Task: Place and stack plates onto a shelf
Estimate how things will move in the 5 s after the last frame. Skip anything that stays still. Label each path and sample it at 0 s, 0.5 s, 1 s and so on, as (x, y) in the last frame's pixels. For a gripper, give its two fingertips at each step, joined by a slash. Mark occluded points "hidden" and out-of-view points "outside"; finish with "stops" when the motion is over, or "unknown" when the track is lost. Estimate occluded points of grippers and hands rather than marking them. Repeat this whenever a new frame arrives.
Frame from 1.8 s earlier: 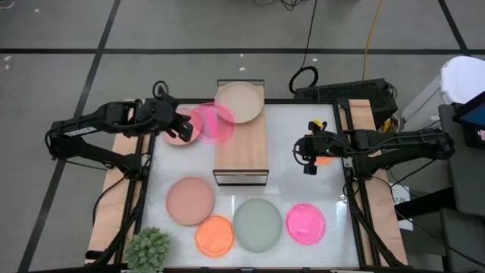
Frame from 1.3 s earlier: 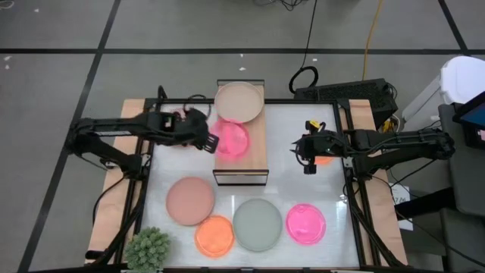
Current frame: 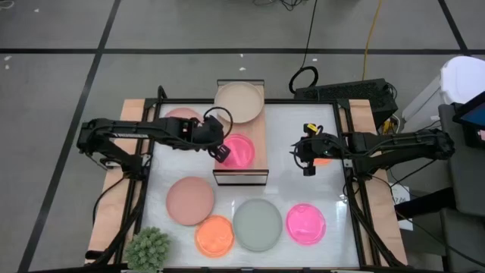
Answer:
robot's left gripper: (219, 137)/(220, 138) (212, 148)/(213, 150) (208, 154)/(208, 156) (216, 155)/(216, 156) (218, 154)/(218, 155) (221, 145)/(221, 146) (210, 128)/(210, 129) (205, 126)/(206, 127) (205, 130)/(205, 131) stops
robot's right gripper: (290, 151)/(290, 146) (291, 152)/(291, 147) (290, 156)/(290, 151) (290, 155)/(290, 150) (290, 155)/(290, 150) (290, 158)/(290, 153) (287, 168)/(287, 163) (285, 195)/(285, 190) (291, 204)/(290, 199) (285, 223)/(283, 216) (284, 233)/(279, 225)

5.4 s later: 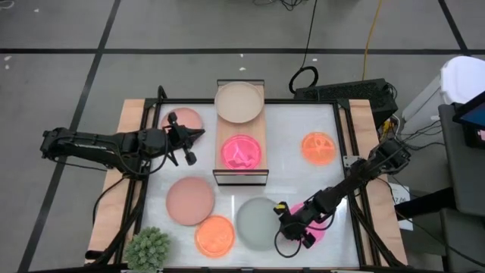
grey-green plate: (260, 224) (262, 221) (260, 220) (254, 214) (249, 206) (244, 159) (239, 116) (239, 95) (237, 97) (238, 101) (236, 101)
robot's right gripper: (285, 237)/(279, 230) (281, 233)/(281, 233) (277, 236)/(277, 236) (271, 234)/(271, 234) (266, 228)/(266, 228) (259, 183)/(259, 183) (257, 136)/(257, 136) (252, 115)/(252, 115) (249, 116)/(249, 116) stops

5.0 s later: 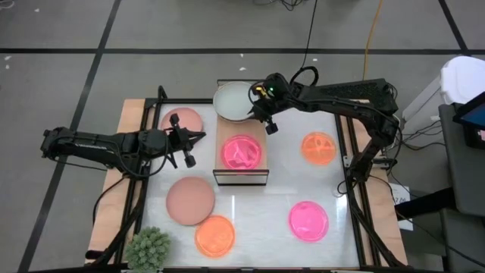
robot's left gripper: (206, 133)/(206, 134) (206, 133)/(206, 134) (206, 133)/(206, 134) (205, 132)/(206, 133) (205, 132)/(206, 133) (205, 133)/(205, 134) (205, 139)/(206, 140) (206, 157)/(206, 158) (208, 173)/(208, 175) (208, 180)/(208, 181) (207, 192)/(207, 193)
robot's right gripper: (247, 118)/(246, 115) (248, 118)/(247, 116) (249, 119)/(249, 119) (248, 116)/(248, 116) (247, 113)/(247, 113) (261, 135)/(261, 135) (280, 168)/(280, 168) (292, 164)/(292, 164) (300, 166)/(300, 166) (303, 166)/(303, 166) (305, 165)/(305, 165)

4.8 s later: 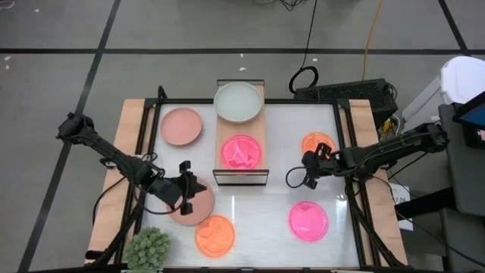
translucent orange plate: (318, 148) (318, 148) (318, 148) (318, 147) (318, 147) (312, 149) (302, 148) (292, 143) (280, 152) (268, 160) (263, 164)
robot's left gripper: (207, 188)/(207, 189) (207, 192)/(207, 193) (207, 195)/(207, 196) (209, 196)/(209, 197) (209, 195)/(209, 197) (209, 195)/(209, 197) (208, 200)/(208, 201) (213, 184)/(213, 186) (226, 165)/(225, 171) (239, 163)/(237, 174) (245, 164)/(242, 170)
robot's right gripper: (304, 164)/(304, 164) (306, 165)/(306, 165) (306, 165)/(308, 161) (305, 164)/(308, 158) (310, 161)/(312, 157) (309, 160)/(309, 160) (298, 157)/(298, 157) (292, 157)/(292, 157) (283, 172)/(283, 172) (271, 181)/(271, 181) (271, 182)/(271, 182)

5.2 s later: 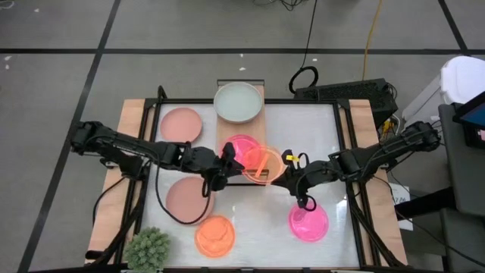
translucent orange plate: (262, 165) (263, 165) (265, 162) (268, 162) (268, 162) (262, 157) (253, 151) (243, 146) (242, 146) (242, 150) (242, 152)
robot's left gripper: (244, 168)/(241, 172) (245, 169)/(243, 172) (246, 168)/(245, 169) (248, 168)/(247, 169) (247, 172)/(247, 172) (245, 168)/(245, 168) (235, 163)/(235, 163) (228, 157)/(228, 157) stops
robot's right gripper: (271, 182)/(271, 182) (271, 182)/(271, 182) (271, 182)/(271, 182) (271, 180)/(271, 180) (267, 180)/(266, 176) (270, 179)/(269, 165) (285, 179)/(284, 164) stops

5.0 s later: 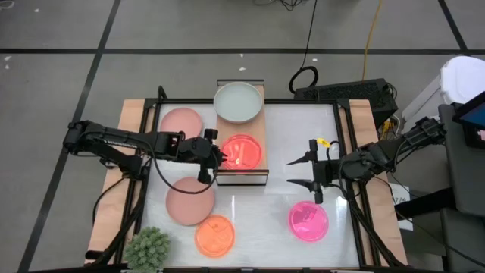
robot's left gripper: (227, 156)/(226, 159) (210, 157)/(210, 160) (196, 180)/(196, 183) (189, 207)/(188, 210) (190, 222)/(189, 225) (190, 223)/(188, 230) (191, 218)/(189, 229) (190, 222)/(189, 227) (189, 220)/(189, 225) (188, 218)/(188, 219) (185, 217)/(184, 218)

